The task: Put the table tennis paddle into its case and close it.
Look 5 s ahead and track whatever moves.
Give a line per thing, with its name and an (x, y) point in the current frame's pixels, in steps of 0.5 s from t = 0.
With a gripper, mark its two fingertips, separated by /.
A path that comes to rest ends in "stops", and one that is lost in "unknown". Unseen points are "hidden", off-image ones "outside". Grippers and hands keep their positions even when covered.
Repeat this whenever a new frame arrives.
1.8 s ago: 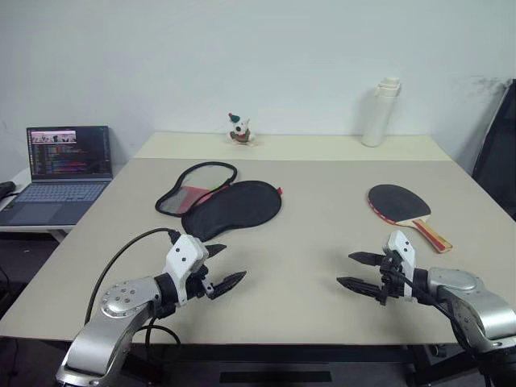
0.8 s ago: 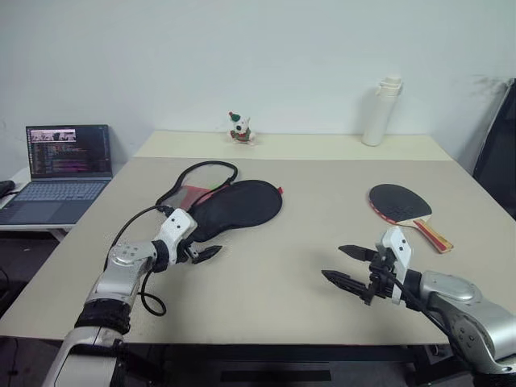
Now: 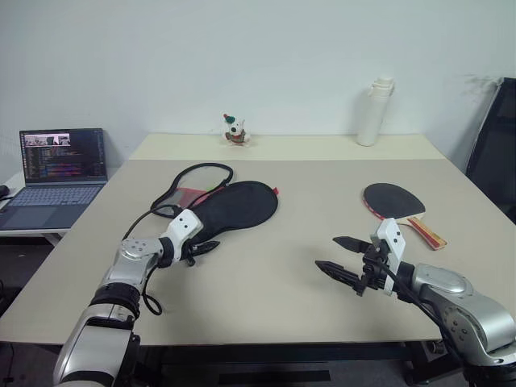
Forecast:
black and red paddle case: (215, 201) (214, 202) (262, 210) (271, 212) (274, 213) (274, 213) (272, 212) (277, 216) (288, 218) stops
green plush zipper charm: (211, 190) (210, 191) (232, 196) (239, 195) (242, 195) (242, 195) (240, 195) (244, 197) (253, 198) stops
left gripper: (202, 226)/(220, 242) (208, 237)/(212, 239) (284, 236)/(288, 239) (287, 233)/(300, 243) (241, 215)/(260, 230) (216, 213)/(233, 226) (216, 216)/(234, 229) (227, 223)/(244, 238) (238, 227)/(254, 245) (243, 227)/(258, 246) (256, 224)/(270, 244)
right gripper: (332, 239)/(314, 261) (335, 238)/(318, 259) (345, 235)/(326, 255) (346, 232)/(327, 251) (333, 226)/(312, 239) (311, 221)/(296, 235) (295, 231)/(288, 238) (308, 237)/(305, 240) (326, 238)/(323, 240) (355, 218)/(342, 229) (402, 200)/(381, 218)

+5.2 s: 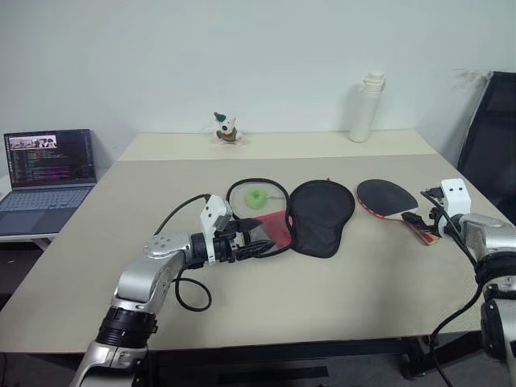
table tennis paddle: (392, 206) (391, 206) (395, 219) (400, 232) (403, 248) (393, 245) (392, 243) (368, 214) (317, 205) (318, 207) (318, 210)
left gripper: (263, 222)/(276, 243) (264, 221)/(277, 243) (269, 224)/(281, 246) (274, 227)/(285, 250) (279, 240)/(285, 268) (276, 244)/(282, 273) (273, 248)/(280, 277) (267, 252)/(273, 279) (265, 249)/(273, 276) (264, 250)/(271, 276) (252, 243)/(262, 267)
right gripper: (422, 198)/(401, 214) (410, 206)/(398, 230) (414, 226)/(404, 247) (418, 247)/(410, 264) (422, 260)/(414, 285) (408, 248)/(396, 272) (406, 258)/(397, 266) (378, 231)/(371, 235) (325, 222)/(318, 225) (323, 224)/(316, 227) (327, 214)/(311, 221)

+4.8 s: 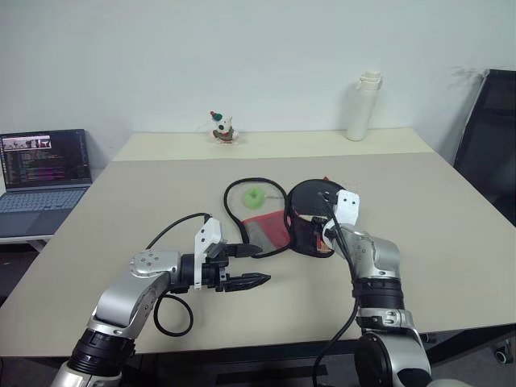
black and red paddle case: (288, 217) (289, 217) (289, 217) (289, 217) (305, 212) (317, 212) (319, 215) (317, 215) (313, 215) (296, 225) (270, 243)
table tennis paddle: (318, 210) (319, 210) (320, 210) (320, 210) (323, 210) (321, 210) (320, 210) (318, 209) (314, 209) (297, 218) (271, 235)
green plush zipper charm: (254, 198) (254, 198) (254, 198) (255, 198) hidden (252, 198) (254, 198) (253, 198) (250, 199) (243, 201) (234, 204)
left gripper: (263, 250)/(271, 277) (236, 232)/(250, 252) (228, 220)/(240, 233) (234, 219)/(240, 225) (273, 206)/(276, 209) (303, 205)/(304, 208) (279, 218)/(281, 220) (257, 223)/(259, 225) (251, 224)/(253, 226) (247, 243)/(249, 247) (246, 276)/(248, 280)
right gripper: (325, 221)/(310, 227) (329, 203)/(311, 212) (337, 196)/(318, 211) (337, 202)/(319, 217) (355, 206)/(335, 220) (369, 209)/(349, 220) (361, 211)/(340, 216) (343, 215)/(327, 218) (327, 220)/(319, 224) (306, 233)/(302, 237) (282, 251)/(278, 255)

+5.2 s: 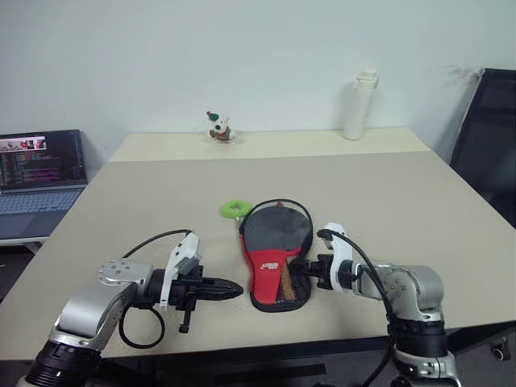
black and red paddle case: (277, 255) (283, 271) (284, 274) (284, 274) (286, 274) (286, 274) (286, 274) (285, 274) (287, 276) stops
table tennis paddle: (277, 245) (285, 260) (285, 262) (286, 262) (288, 262) (288, 262) (288, 262) (287, 262) (290, 263) (293, 265) (295, 265)
green plush zipper charm: (236, 210) (239, 219) (239, 219) (240, 219) (243, 219) (243, 219) (245, 218) (244, 219) hidden hidden hidden
left gripper: (243, 288)/(244, 291) (242, 294)/(244, 298) (243, 296)/(244, 299) (238, 263)/(241, 268) (224, 215)/(239, 227) (227, 212)/(246, 222) (235, 218)/(249, 225) (248, 222)/(251, 224) (271, 218)/(274, 221) (295, 215)/(297, 217) (314, 215)/(317, 218)
right gripper: (292, 263)/(289, 267) (298, 281)/(294, 285) (299, 282)/(296, 286) (325, 264)/(302, 278) (307, 235)/(286, 251) (300, 234)/(278, 251) (292, 235)/(272, 250) (263, 257)/(256, 262) (265, 267)/(259, 271) (266, 278)/(261, 281) (267, 284)/(263, 287)

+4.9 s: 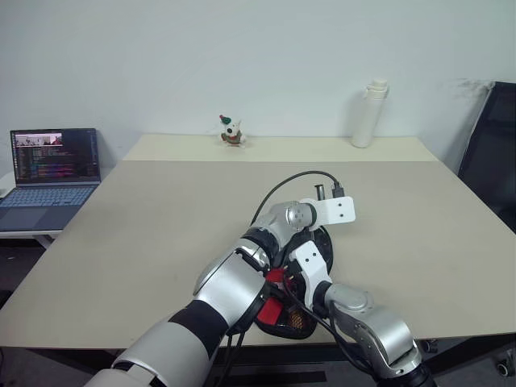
table tennis paddle: (295, 265) (294, 265) (292, 265) (292, 264) (292, 264) (292, 264) (289, 264) (284, 264) (288, 264) stops
left gripper: (316, 216)/(318, 219) (304, 209)/(310, 217) (291, 202)/(301, 216) (295, 205)/(305, 222) (292, 216)/(302, 232) (288, 226)/(294, 235) (286, 234)/(291, 237) (286, 239)/(290, 241) (289, 240)/(292, 242) (296, 243)/(298, 246) (300, 245)/(302, 248)
right gripper: (267, 284)/(263, 287) (269, 283)/(265, 286) (272, 282)/(268, 285) (280, 267)/(271, 276) (318, 235)/(302, 245) (326, 226)/(311, 237) (319, 230)/(312, 236) (312, 231)/(307, 235) (324, 226)/(314, 236) (338, 204)/(320, 214) (336, 198)/(317, 205)

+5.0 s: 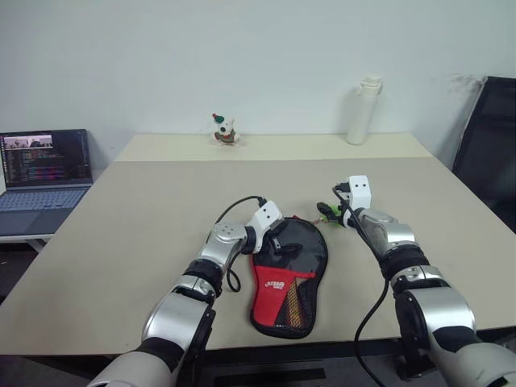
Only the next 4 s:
black and red paddle case: (288, 276) (288, 276) (291, 277) (298, 277) (299, 279) (305, 285) (303, 285) (302, 285) (294, 283)
table tennis paddle: (290, 264) (290, 264) (294, 265) (300, 266) (302, 268) (309, 273) (307, 273) (306, 273) (298, 271)
green plush zipper charm: (332, 215) (335, 214) (339, 214) (363, 255) (359, 301) (355, 337) (342, 360) (328, 359) (314, 358)
left gripper: (300, 245)/(302, 248) (300, 245)/(302, 248) (303, 247)/(306, 249) (310, 250)/(312, 252) (315, 252)/(318, 254) (318, 252)/(321, 254) (317, 252)/(320, 255) (316, 252)/(318, 255) (264, 241)/(277, 259)
right gripper: (336, 198)/(317, 205) (335, 206)/(324, 217) (333, 217)/(328, 220) (360, 258)/(356, 262) (354, 303)/(349, 307) (350, 340)/(346, 343) (341, 370)/(336, 374) (345, 323)/(338, 337) (351, 241)/(342, 252)

